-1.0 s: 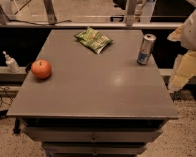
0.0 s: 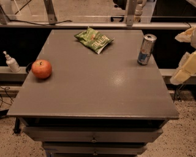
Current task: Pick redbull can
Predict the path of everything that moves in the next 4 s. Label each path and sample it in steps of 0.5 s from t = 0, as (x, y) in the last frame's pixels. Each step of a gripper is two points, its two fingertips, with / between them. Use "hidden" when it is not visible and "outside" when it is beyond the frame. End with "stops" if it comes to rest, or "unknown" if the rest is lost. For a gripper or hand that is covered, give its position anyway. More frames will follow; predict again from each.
silver and blue Red Bull can: (146, 49) (146, 49) (146, 49) (146, 49) (146, 49) (146, 49) (142, 41) (138, 30) (133, 20)
robot gripper: (172, 82)/(176, 38) (170, 73)/(181, 38) (163, 65)/(175, 38) (154, 58)/(167, 37) (147, 55)/(157, 39) (140, 52)/(148, 42) (135, 43)/(141, 35) (130, 32)/(136, 25) (125, 20)/(131, 14)

